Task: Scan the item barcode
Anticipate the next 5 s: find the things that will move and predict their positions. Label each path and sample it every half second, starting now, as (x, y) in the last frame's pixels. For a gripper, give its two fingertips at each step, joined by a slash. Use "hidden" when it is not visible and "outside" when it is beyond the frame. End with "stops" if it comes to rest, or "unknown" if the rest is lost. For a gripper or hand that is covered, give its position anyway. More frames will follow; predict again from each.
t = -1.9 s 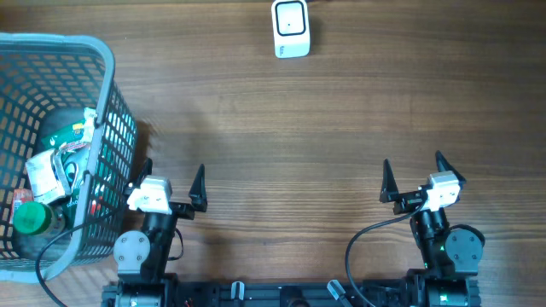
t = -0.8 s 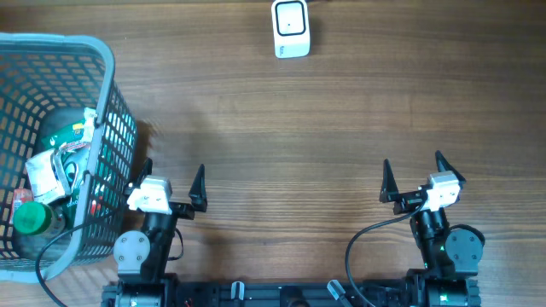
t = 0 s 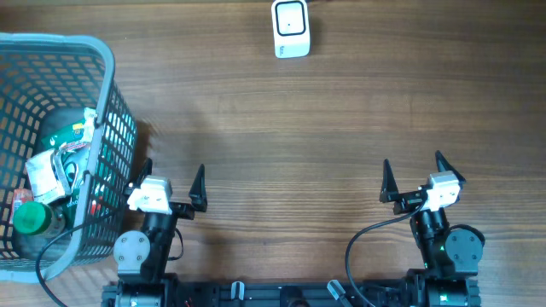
teal wipes packet: (90, 127) hidden hidden (90, 127) (90, 127) (154, 83) (233, 121) (282, 147) stops
robot's left gripper: (154, 160)/(200, 166) (155, 149)/(203, 162) (125, 111)/(180, 112) (23, 147)/(35, 97) (107, 133)/(114, 114) (37, 86)/(38, 83) (284, 118)/(287, 117) (272, 104)/(317, 92) outside (24, 238)/(17, 194) (42, 241)/(28, 200)

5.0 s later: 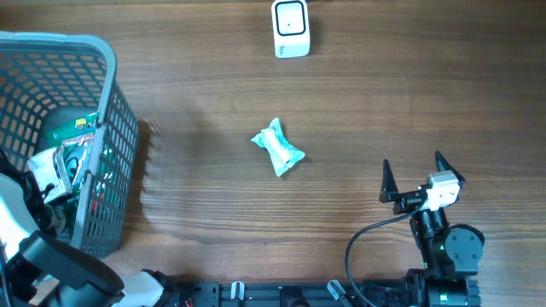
jar with green lid: (38, 219) (38, 219) (22, 154) (148, 99) (319, 125) (316, 137) (314, 150) stops
robot's left gripper: (42, 241)/(28, 200) (47, 236)/(42, 209) (23, 178)/(17, 148) (142, 108)/(148, 86) (306, 137)/(330, 132) (306, 144)/(331, 150) (292, 129)/(332, 145) (136, 93)/(196, 75) outside (39, 196)/(41, 149) (34, 244)/(27, 202)

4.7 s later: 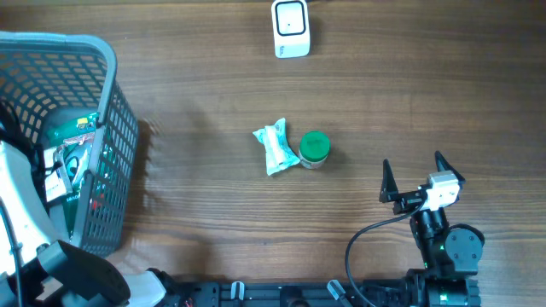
small red packet: hidden hidden hidden hidden (21, 104) hidden hidden (251, 159) stops
white pouch: (49, 175) (49, 174) (48, 173) (53, 168) stops
robot's left gripper: (32, 218)/(31, 172) (28, 252)/(18, 210) (27, 242)/(15, 203) (25, 219)/(25, 219) outside (241, 129)/(241, 129) (238, 164)/(250, 154) (78, 125)/(105, 74) outside/(13, 121) (24, 166)/(55, 131) (49, 172)/(76, 141)

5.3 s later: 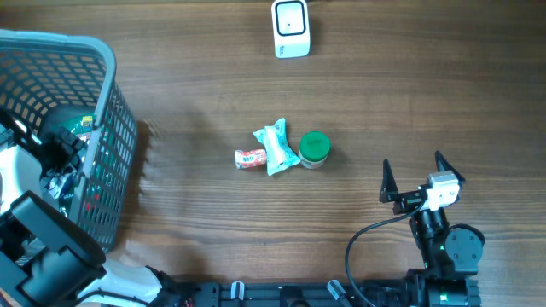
white pouch: (56, 168) (56, 169) (55, 171) (55, 171) (55, 171) (55, 170) (54, 170) (36, 96) (207, 118) (222, 163) (222, 163)
robot's left gripper: (49, 175)/(77, 143) (60, 168)/(68, 160) (13, 166)/(47, 131) (41, 187)/(70, 152) (35, 191)/(63, 156) (43, 194)/(68, 159) (51, 184)/(64, 166) (26, 107)/(41, 91) (199, 128)/(217, 120) (201, 169)/(237, 157) (96, 96)/(153, 75)

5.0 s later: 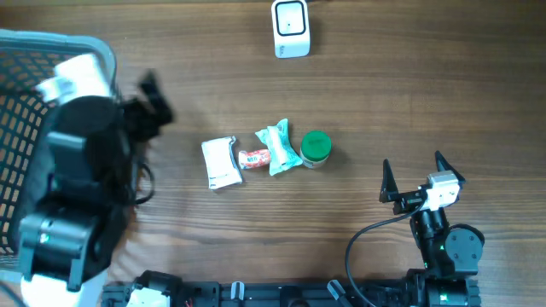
green 3M gloves package: hidden (78, 172) (77, 168) (75, 157) (19, 92) (179, 92) (316, 96) (376, 105) (370, 126) (368, 136) (368, 136)
robot's left gripper: (96, 96)/(153, 75) (23, 184)/(18, 132) (73, 188)/(103, 157) (88, 177)/(90, 174) (19, 99)/(19, 99) (173, 74)/(174, 74) (326, 93)/(326, 93) (372, 117)/(372, 116) (367, 126)/(375, 122) (332, 19)/(360, 20) outside
robot's right gripper: (386, 161)/(434, 153) (386, 161)/(434, 153) (386, 161)/(434, 153) (386, 161)/(434, 153) (386, 161)/(434, 153) (386, 161)/(434, 153) (386, 161)/(434, 153) (386, 161)/(434, 153) (386, 161)/(434, 153) (386, 161)/(434, 153) (376, 165)/(419, 152)

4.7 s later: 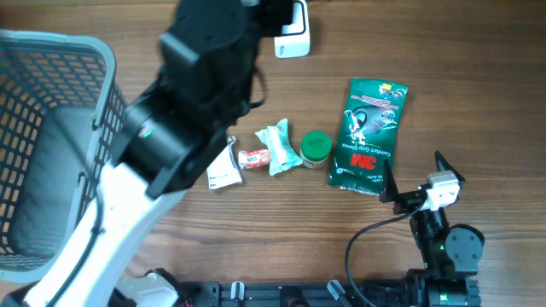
jar with green lid: (316, 149) (316, 149) (316, 149) (315, 149) (314, 145) (313, 142) (312, 139) (313, 141) (312, 141) (316, 164) (300, 183)
robot's left gripper: outside outside outside/(66, 43) outside/(41, 188) outside/(46, 291) outside outside outside outside outside outside
robot's right gripper: (386, 161)/(434, 153) (348, 195)/(366, 175) (353, 191)/(351, 205) (355, 130)/(382, 169) (304, 125)/(325, 160) (302, 149)/(322, 165) (300, 146)/(328, 141) (298, 140)/(336, 151) (299, 140)/(327, 153) (300, 164)/(325, 174) (278, 193)/(305, 199)

